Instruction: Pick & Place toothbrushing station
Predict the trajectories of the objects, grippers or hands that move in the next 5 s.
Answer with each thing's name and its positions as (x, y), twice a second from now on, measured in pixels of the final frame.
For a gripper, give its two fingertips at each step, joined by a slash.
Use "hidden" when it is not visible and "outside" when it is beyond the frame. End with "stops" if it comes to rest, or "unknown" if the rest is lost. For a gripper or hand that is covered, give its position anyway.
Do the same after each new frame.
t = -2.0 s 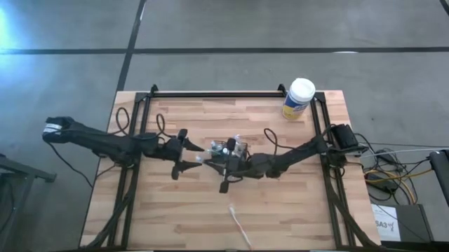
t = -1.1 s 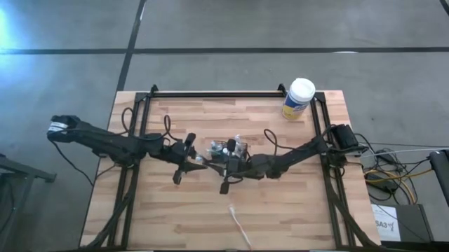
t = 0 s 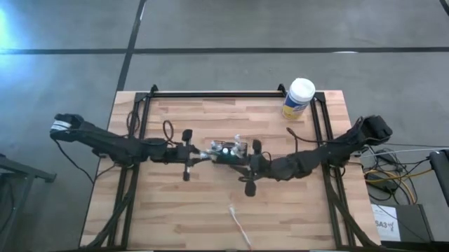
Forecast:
white and pale blue toothbrush: (206, 157) (214, 155) (214, 155) (210, 157) (209, 168) (210, 164) (211, 158) (210, 157) (210, 155) (211, 152) (212, 151)
robot's left gripper: (211, 154)/(211, 156) (218, 150)/(218, 152) (220, 153)/(220, 155) (215, 155)/(215, 157) (210, 173)/(209, 175) (216, 159)/(216, 161) (215, 154)/(215, 156) (214, 153)/(214, 155) (212, 152)/(212, 154) (219, 154)/(219, 155) (221, 152)/(221, 163)
robot's right gripper: (230, 166)/(230, 164) (230, 173)/(231, 171) stops

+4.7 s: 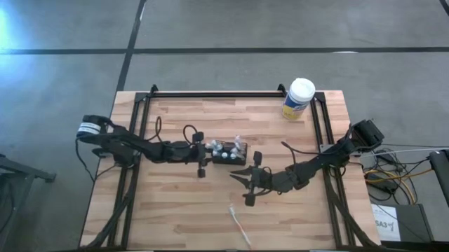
white and orange toothbrush: (240, 227) (240, 227) (240, 227) (240, 227) (240, 227) (240, 227) (240, 227) (240, 227) (239, 227) (237, 201) (256, 174)
robot's left gripper: (220, 153)/(221, 157) (219, 149)/(219, 163) (200, 153)/(194, 170) (179, 164)/(179, 164) stops
robot's right gripper: (230, 174)/(231, 172) (230, 174)/(231, 173) (230, 175)/(231, 173) (230, 183)/(230, 181) (233, 199)/(233, 198) (230, 219)/(230, 219) (232, 219)/(235, 214) (232, 224)/(238, 216) (237, 217)/(237, 217) (234, 193)/(234, 193) (250, 161)/(250, 160)

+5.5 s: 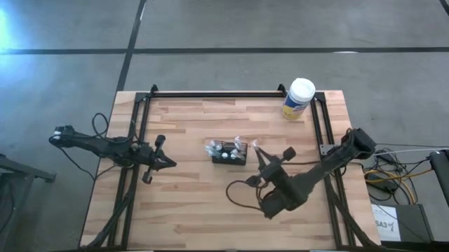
white and orange toothbrush: (259, 157) (218, 189) (245, 172) (249, 156) (243, 152) (240, 152) stops
robot's left gripper: (178, 165)/(177, 166) (177, 165)/(177, 166) (177, 165)/(177, 167) (177, 165)/(177, 166) (177, 165)/(177, 166) (177, 165)/(177, 166) (177, 165)/(177, 166) (177, 163)/(177, 164) (176, 144)/(176, 144) (173, 137)/(173, 137) (169, 134)/(169, 134)
robot's right gripper: (256, 148)/(256, 148) (215, 179)/(215, 178) (247, 167)/(247, 166) (247, 152)/(248, 152) (243, 149)/(243, 149) (239, 151)/(239, 151) (239, 152)/(240, 148) (241, 153)/(243, 147) (252, 166)/(252, 163) (264, 156)/(264, 156) (277, 151)/(277, 151)

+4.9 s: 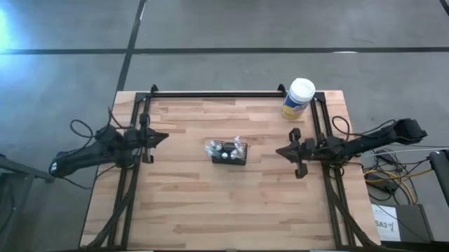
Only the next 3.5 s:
robot's left gripper: (171, 135)/(171, 135) (175, 140)/(175, 140) (176, 143)/(176, 143) stops
robot's right gripper: (276, 151)/(276, 151) (285, 145)/(285, 145) stops

